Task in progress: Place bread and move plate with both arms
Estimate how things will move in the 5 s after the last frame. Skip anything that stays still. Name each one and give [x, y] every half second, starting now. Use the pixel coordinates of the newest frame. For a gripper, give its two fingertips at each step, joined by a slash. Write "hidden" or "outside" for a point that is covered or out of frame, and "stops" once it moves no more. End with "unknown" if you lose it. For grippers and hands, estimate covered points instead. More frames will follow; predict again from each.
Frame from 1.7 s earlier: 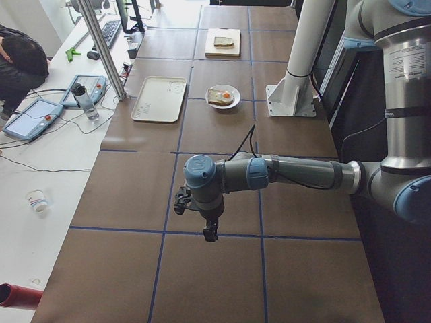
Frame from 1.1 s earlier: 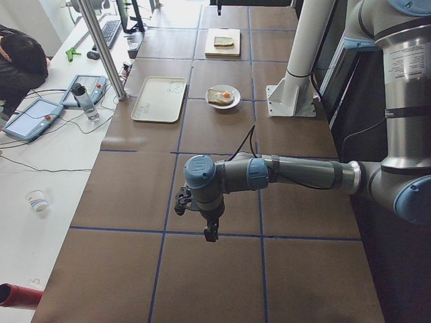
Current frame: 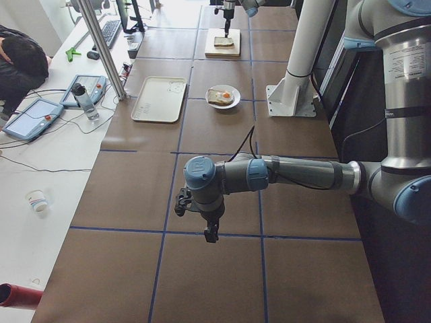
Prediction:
plain bread slice: [224, 42] [223, 42] [223, 43] [223, 43] [222, 43] [219, 45] [213, 49] [208, 55] [215, 75] [221, 92] [220, 92]
robot's right gripper: [226, 37]/[227, 34] [227, 40]/[227, 37] [227, 40]/[227, 38] [226, 39]/[226, 39] [227, 39]/[227, 39] [223, 33]/[223, 33] [215, 33]/[215, 33] [210, 46]/[210, 46] [219, 73]/[219, 73] [225, 81]/[225, 81] [222, 83]/[222, 83]

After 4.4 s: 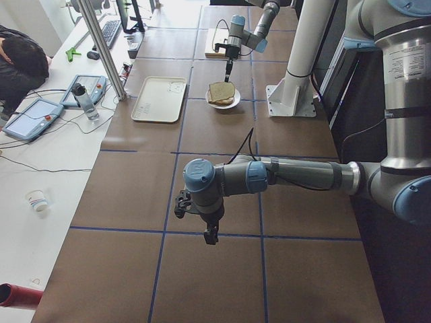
robot's left gripper: [216, 240]/[221, 216] [215, 239]/[220, 215] [215, 238]/[220, 214] [214, 237]/[219, 213] [199, 228]/[207, 205] [179, 217]/[190, 196] [176, 198]/[185, 176] [191, 164]/[196, 144] [210, 137]/[212, 119] [225, 116]/[225, 99] [233, 109]/[231, 93]
robot's right gripper: [225, 81]/[225, 81] [222, 83]/[222, 83] [221, 83]/[222, 83] [215, 75]/[216, 72] [199, 46]/[200, 42] [200, 20]/[198, 15] [214, 3]/outside [223, 3]/outside stops

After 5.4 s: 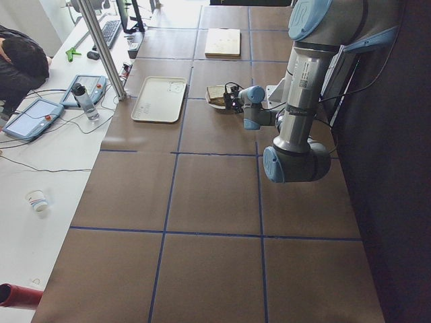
plain bread slice: [220, 92] [220, 92] [220, 92] [219, 92] [218, 89] [214, 86] [194, 81] [169, 84] [156, 88] [155, 90] [154, 91]
white round plate: [223, 97] [223, 97] [223, 97] [223, 97] [221, 94] [217, 91] [199, 85] [173, 88] [161, 92] [160, 94] [160, 96]
toast with fried egg: [221, 97] [221, 97] [221, 97] [221, 97] [219, 94] [215, 91] [196, 86] [171, 89] [159, 93] stops
robot's left gripper: [233, 109]/[230, 95] [232, 110]/[229, 97] [230, 110]/[227, 99] [229, 109]/[226, 100] [227, 105]/[227, 103] [225, 97]/[225, 96] [210, 92]/[209, 91] [180, 94]/[179, 93] [168, 99]/[168, 98] [170, 100]/[167, 95] [183, 105]/[177, 90]

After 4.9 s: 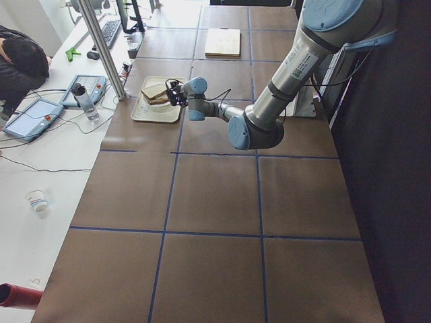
robot's left gripper: [178, 104]/[172, 91] [192, 105]/[188, 91] [200, 118]/[203, 105] [201, 147]/[209, 135] [197, 192]/[207, 173] [208, 232]/[214, 208] [215, 239]/[219, 215] [216, 239]/[220, 214] [217, 240]/[221, 215] [218, 243]/[221, 218] [218, 245]/[222, 220]

